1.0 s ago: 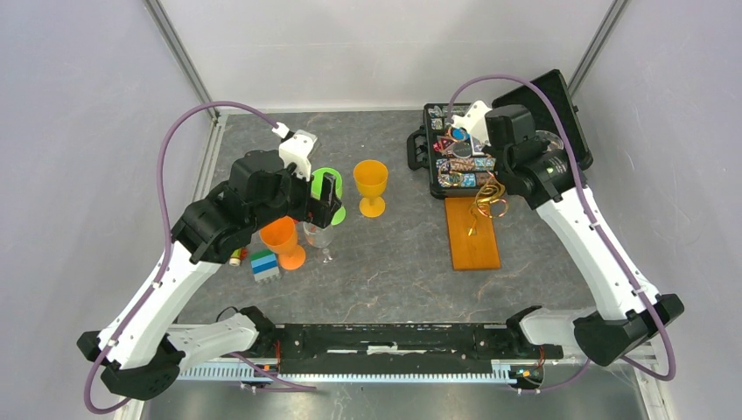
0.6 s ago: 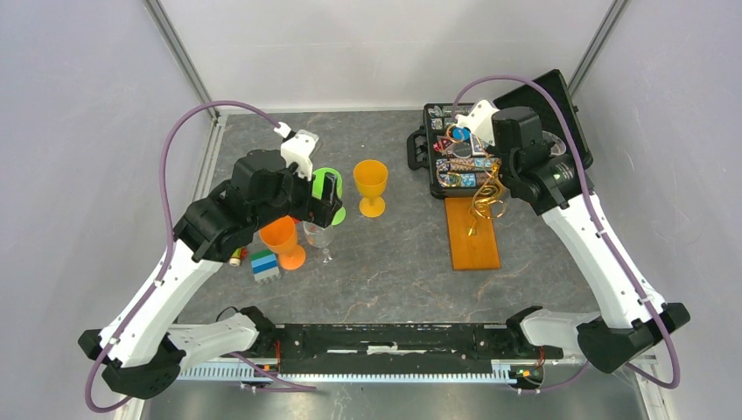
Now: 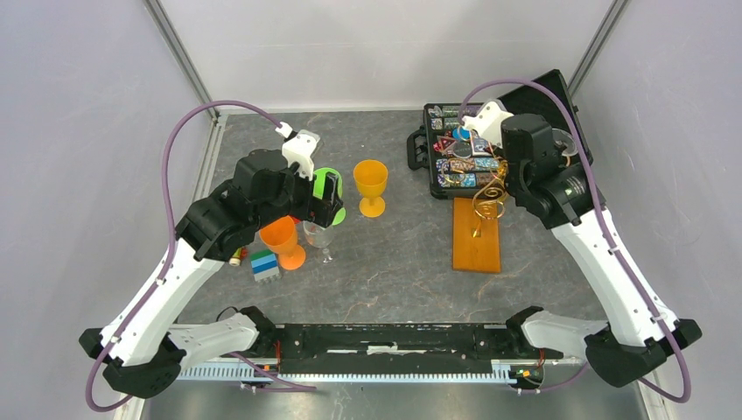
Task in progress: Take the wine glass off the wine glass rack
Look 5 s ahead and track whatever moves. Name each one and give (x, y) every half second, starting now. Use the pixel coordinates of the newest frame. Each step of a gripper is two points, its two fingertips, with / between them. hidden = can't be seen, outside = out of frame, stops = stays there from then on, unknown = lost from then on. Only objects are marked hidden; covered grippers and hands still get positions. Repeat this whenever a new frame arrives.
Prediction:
clear tall wine glass: (539, 154) (549, 159) (550, 163) (540, 155) (527, 120) (546, 106) (556, 102) (538, 100) (495, 105) (429, 130) (413, 138)
robot's left gripper: (307, 187)/(341, 202) (308, 185)/(342, 200) (308, 185)/(342, 200) (309, 185)/(343, 200) (309, 182)/(343, 196) (304, 176)/(339, 188) (308, 171)/(342, 180) (320, 171)/(353, 180) (340, 168)/(369, 178) (365, 156)/(382, 164) (368, 155)/(379, 159)
robot's right gripper: (550, 140)/(550, 140) (560, 147)/(560, 147) (563, 150)/(563, 150) (546, 149)/(546, 149) (544, 124)/(544, 124) (562, 111)/(562, 111) (602, 104)/(602, 104) (597, 97)/(597, 97) (559, 93)/(559, 93) (488, 111)/(488, 111) (473, 115)/(473, 115)

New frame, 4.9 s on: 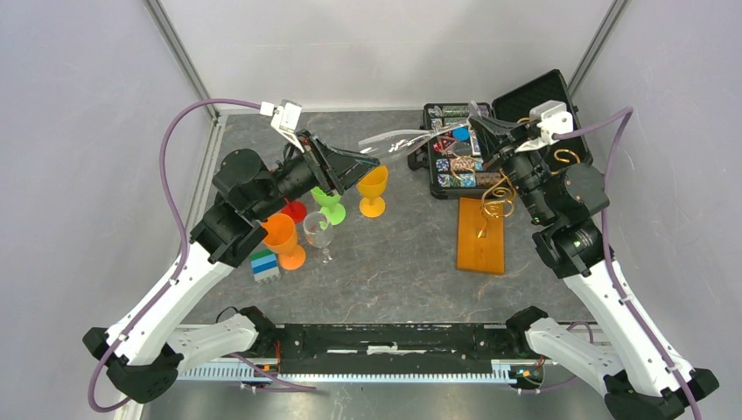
clear tall wine glass: (414, 138) (410, 138) (402, 143) (398, 141) (382, 155) (363, 190) (362, 216) (360, 221) (359, 225) (360, 228) (363, 231)
robot's left gripper: (369, 155)/(378, 159) (353, 154)/(368, 159) (368, 159)/(373, 160) (371, 158)/(371, 158) (357, 162)/(357, 162) (356, 205)/(356, 205) (364, 216)/(364, 216) (364, 225)/(364, 225) (349, 207)/(378, 220) (276, 178)/(315, 190) (205, 189)/(245, 193)
robot's right gripper: (473, 116)/(473, 116) (473, 114)/(473, 114) (463, 120)/(463, 120) (460, 121)/(460, 121) (446, 129)/(471, 115) (469, 133)/(501, 117) (479, 147)/(511, 133) (483, 159)/(516, 145) (488, 163)/(522, 150) (548, 164)/(595, 158) (589, 171)/(642, 172)

